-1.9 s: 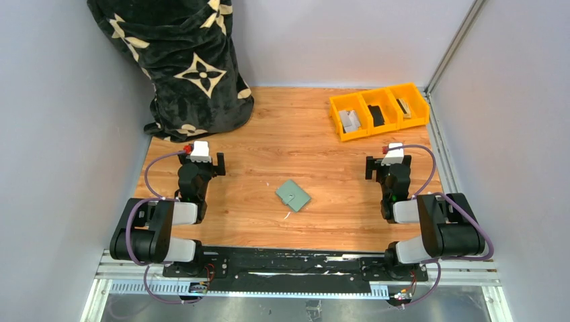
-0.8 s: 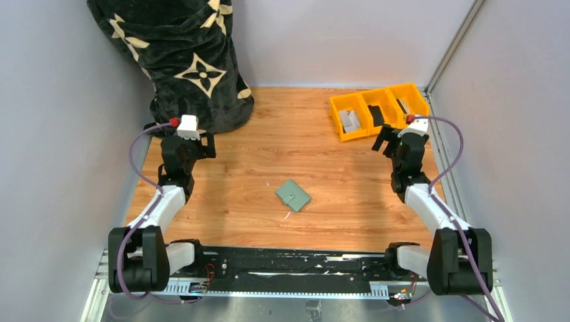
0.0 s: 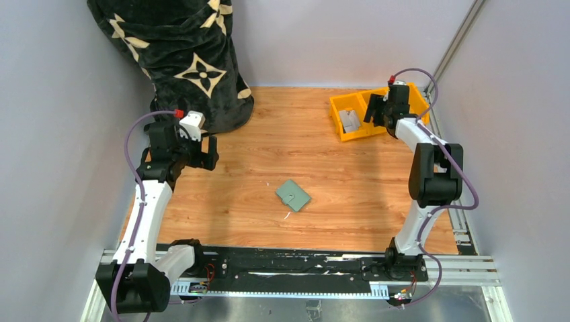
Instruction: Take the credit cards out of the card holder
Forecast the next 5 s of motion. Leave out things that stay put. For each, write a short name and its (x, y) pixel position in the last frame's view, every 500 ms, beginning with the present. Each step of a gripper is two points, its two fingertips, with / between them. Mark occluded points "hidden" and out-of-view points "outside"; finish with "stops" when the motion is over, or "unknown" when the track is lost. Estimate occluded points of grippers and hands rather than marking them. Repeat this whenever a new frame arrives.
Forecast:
yellow three-compartment bin: (379, 111) (379, 112) (366, 116) (336, 136) (316, 145) (309, 146) (302, 147) stops
robot's right gripper: (367, 116)/(386, 120) (362, 118)/(372, 119) (350, 121)/(355, 121) (320, 145)/(325, 145) (292, 155)/(297, 155) (278, 154)/(298, 153) (285, 177)/(309, 168) (284, 193)/(305, 183) (281, 197)/(300, 185) (280, 204)/(299, 191) (281, 209)/(296, 198)

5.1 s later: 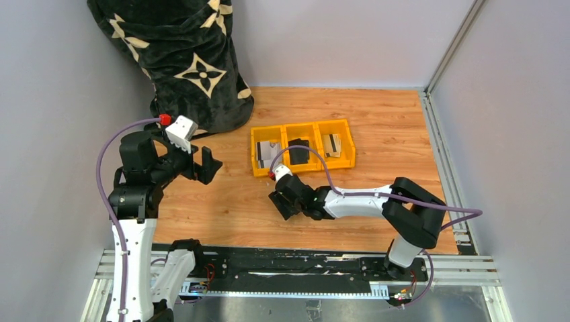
green card holder: hidden (272, 186) (247, 180) (239, 177) (237, 175) (239, 178) (241, 185) (243, 186) (242, 190) (240, 187) (237, 180)
robot's left gripper: (198, 148)/(222, 162) (213, 160)/(233, 171) (223, 168)/(238, 175) (227, 169)/(237, 173) (232, 168)/(233, 169) (231, 168)/(232, 169) (227, 168)/(236, 179) (230, 174)/(236, 182) (232, 179)/(235, 183) (231, 179)/(237, 187) (234, 182)/(235, 184)
robot's right gripper: (281, 209)/(295, 198) (267, 197)/(280, 184) (242, 194)/(255, 177) (232, 194)/(245, 176) (229, 193)/(246, 168) (247, 187)/(248, 174) (245, 191)/(245, 191) (251, 190)/(251, 189) (247, 195)/(247, 194) (248, 194)/(248, 193) (249, 193)/(250, 187)

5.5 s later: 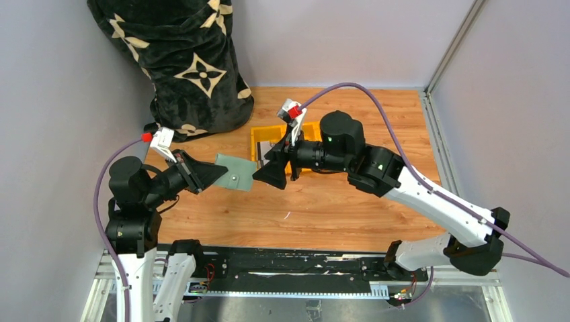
green card holder: (235, 173) (233, 170) (232, 169) (232, 167) (234, 170) (236, 174) (239, 186) (241, 192) (238, 185) (239, 168) (245, 169)
robot's left gripper: (226, 167)/(226, 167) (222, 165)/(222, 165) (222, 163)/(222, 163) (222, 162)/(222, 162) (221, 161)/(221, 161) (228, 171)/(228, 171) (231, 181)/(231, 182) (233, 185)/(234, 185) (229, 174)/(239, 192) (233, 186)/(236, 190) (232, 183)/(232, 183)
robot's right gripper: (253, 175)/(263, 158) (227, 179)/(239, 168) (224, 179)/(232, 172) (221, 177)/(221, 177) (230, 198)/(233, 193) (247, 173)/(261, 154) (242, 199)/(247, 180) (243, 196)/(244, 194) (241, 190)/(242, 188) (242, 173)/(242, 172) (248, 174)/(248, 173)

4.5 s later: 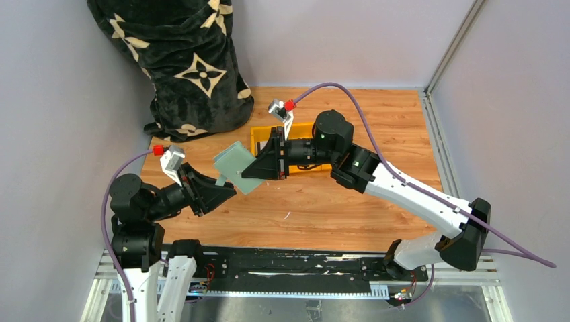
green card holder: (239, 167) (245, 169) (245, 172) (230, 193) (228, 193) (227, 195) (245, 184) (249, 204) (239, 201) (241, 185) (240, 174)
robot's left gripper: (233, 186)/(236, 190) (232, 183)/(232, 183) (230, 182)/(230, 182) (220, 170)/(220, 170) (219, 167)/(219, 167) (219, 168)/(219, 168) (213, 162)/(232, 187) (218, 169)/(234, 196) (229, 188)/(232, 194) (231, 179)/(231, 179) (230, 168)/(230, 168)
robot's right gripper: (242, 173)/(243, 171) (248, 174)/(248, 173) (248, 178)/(248, 175) (248, 185)/(251, 174) (243, 212)/(246, 187) (224, 195)/(226, 189) (249, 176)/(249, 176) (254, 197)/(254, 197) (244, 192)/(244, 192) (257, 206)/(252, 195) (267, 201)/(265, 189)

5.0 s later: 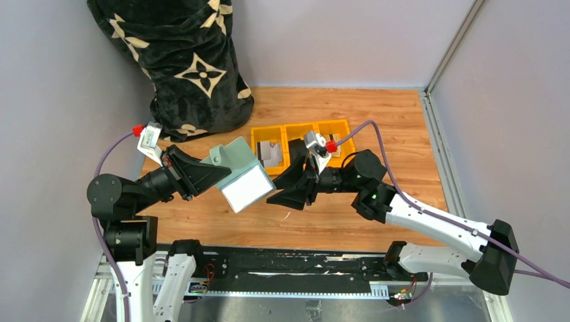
green card holder: (240, 174) (238, 173) (236, 170) (238, 172) (250, 167) (241, 173) (240, 172) (240, 166) (239, 164) stops
robot's left gripper: (230, 168)/(230, 168) (230, 168)/(230, 168) (230, 170)/(230, 170) (230, 172)/(230, 172) (224, 166)/(231, 186) (224, 172)/(229, 182) (226, 169)/(226, 169) (226, 163)/(226, 163) stops
robot's right gripper: (266, 199)/(265, 187) (257, 185)/(258, 176) (244, 178)/(247, 164) (239, 175)/(240, 169) (255, 165)/(255, 164) (244, 172)/(244, 171) (250, 193)/(247, 182) (268, 198)/(267, 191) (263, 186)/(264, 181) (264, 191)/(265, 184) (265, 182)/(265, 179)

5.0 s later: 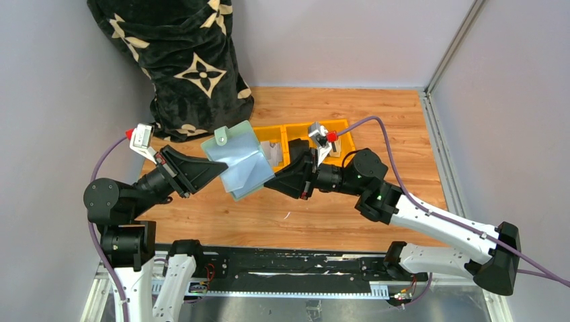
green card holder: (238, 161) (237, 159) (238, 161) (240, 165) (243, 169) (244, 173) (238, 173) (235, 170) (235, 166) stops
robot's left gripper: (226, 163)/(226, 163) (225, 163)/(225, 163) (226, 165)/(226, 165) (228, 168)/(228, 168) (226, 163)/(230, 175) (222, 175)/(229, 195) (220, 171)/(223, 175) (225, 170)/(226, 170) stops
robot's right gripper: (265, 182)/(265, 179) (260, 178)/(262, 172) (254, 166)/(256, 157) (248, 163)/(249, 154) (246, 162)/(246, 161) (247, 165)/(247, 164) (239, 169)/(239, 168) (241, 177)/(240, 171) (264, 192)/(263, 185) stops

